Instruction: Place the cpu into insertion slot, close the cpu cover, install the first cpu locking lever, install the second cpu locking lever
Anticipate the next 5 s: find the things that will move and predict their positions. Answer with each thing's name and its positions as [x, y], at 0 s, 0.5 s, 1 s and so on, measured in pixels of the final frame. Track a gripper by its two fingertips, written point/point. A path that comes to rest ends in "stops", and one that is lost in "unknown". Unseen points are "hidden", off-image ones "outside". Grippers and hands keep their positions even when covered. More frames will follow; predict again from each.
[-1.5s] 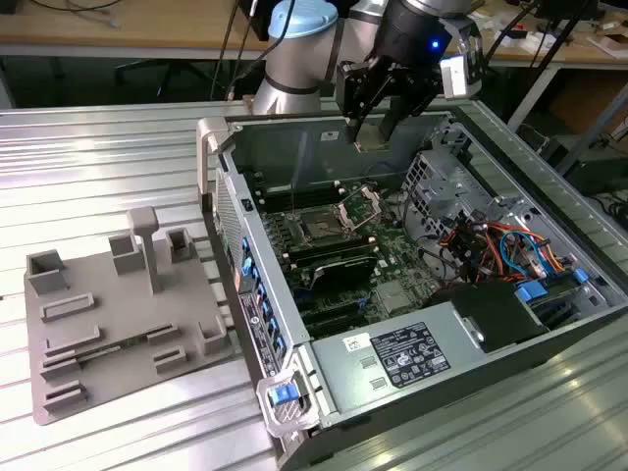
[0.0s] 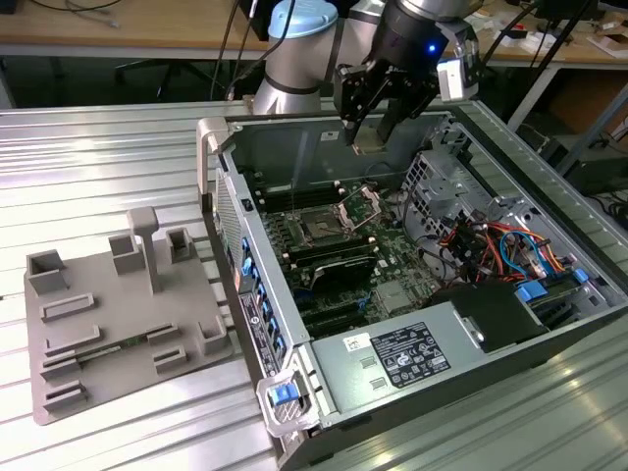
square silver CPU chip: [367, 140] [365, 143] [364, 147] [362, 150] [360, 153] [359, 154] [358, 156] [357, 157] stops
gripper: [378, 136]/[349, 138] [378, 137]/[349, 139] [377, 138]/[348, 140] [375, 142]/[347, 144] [372, 148]/[344, 151] [371, 148]/[343, 151] [370, 150]/[342, 152] [369, 152]/[341, 154] [368, 155]/[340, 157] stops

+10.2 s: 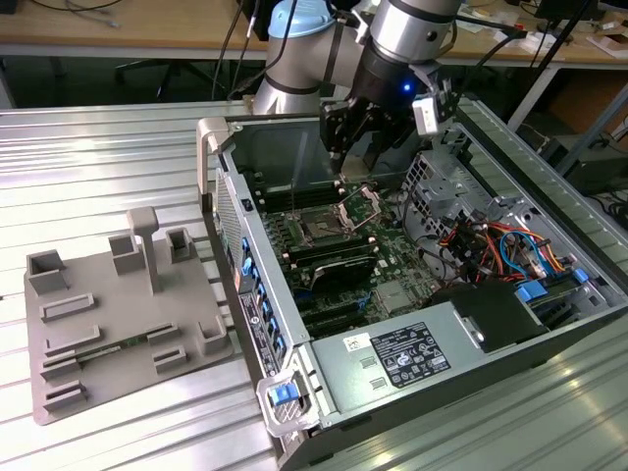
square silver CPU chip: [353, 169] [353, 169] [353, 170] [352, 171] [352, 171] [352, 174] [351, 179] [350, 181] stops
gripper: [365, 164]/[338, 167] [365, 164]/[338, 167] [365, 165]/[337, 168] [365, 166]/[337, 169] [364, 166]/[337, 169] [364, 167]/[337, 170] [363, 169]/[336, 173] [361, 175]/[334, 178] stops

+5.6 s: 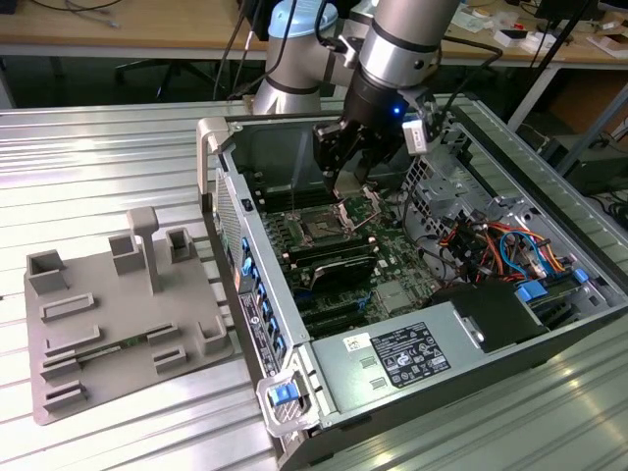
square silver CPU chip: [346, 184] [345, 187] [344, 189] [342, 190] [341, 192] [340, 195] [338, 197] [337, 199] [335, 202] stops
gripper: [357, 178]/[331, 183] [356, 180]/[330, 186] [355, 182]/[329, 187] [353, 185]/[328, 190] [352, 187]/[327, 193] [350, 188]/[325, 193] [347, 190]/[323, 195] [346, 193]/[321, 199] [345, 195]/[320, 201] stops

